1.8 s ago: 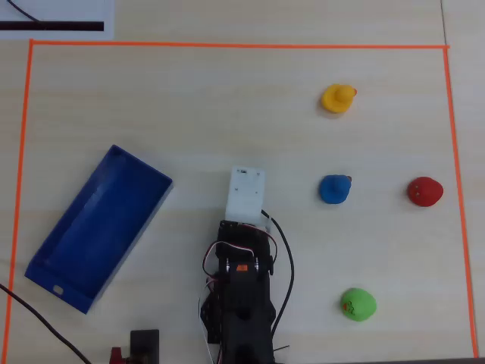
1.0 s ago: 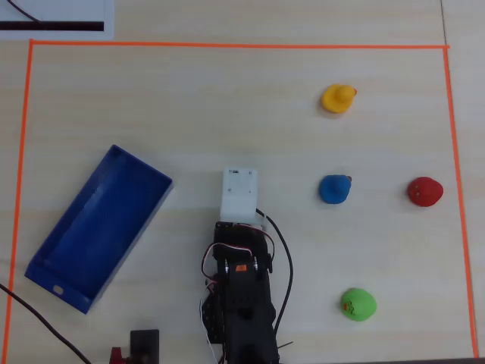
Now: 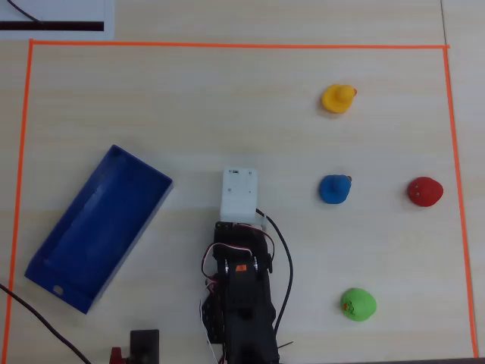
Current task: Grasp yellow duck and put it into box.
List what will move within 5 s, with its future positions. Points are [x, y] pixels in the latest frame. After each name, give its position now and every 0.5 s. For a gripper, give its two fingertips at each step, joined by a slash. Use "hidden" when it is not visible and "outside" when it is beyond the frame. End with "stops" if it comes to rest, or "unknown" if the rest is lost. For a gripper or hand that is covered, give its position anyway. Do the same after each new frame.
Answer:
yellow rubber duck: [338, 99] [338, 99] [338, 99] [338, 99] [338, 99] [338, 99] [338, 99] [338, 99] [338, 99] [340, 97] [350, 92]
gripper: [234, 226]/[234, 226] [234, 226]/[234, 226] [234, 226]/[234, 226] [237, 208]/[237, 208] [264, 134]/[261, 133] [307, 122]/[298, 115] [304, 154]/[290, 147] [326, 102]/[313, 90] [339, 103]/[325, 89] [351, 99]/[332, 76] [352, 90]/[333, 67]

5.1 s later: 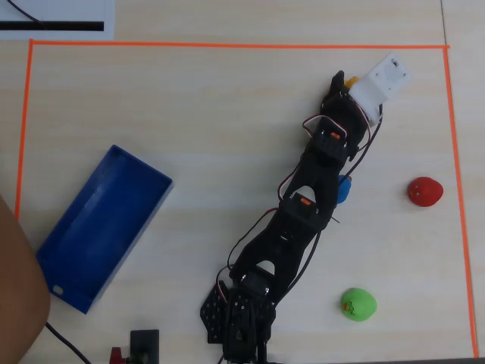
yellow rubber duck: [352, 91] [350, 94] hidden hidden hidden hidden [99, 247] [93, 264] [93, 269] stops
gripper: [353, 89]/[339, 71] [353, 89]/[351, 86] [316, 120]/[314, 116] [246, 193]/[243, 191] [160, 211]/[155, 211] [104, 204]/[99, 204] [100, 206]/[82, 207] [125, 175]/[121, 175] [225, 156]/[225, 156] [231, 211]/[231, 211] [233, 222]/[233, 222]

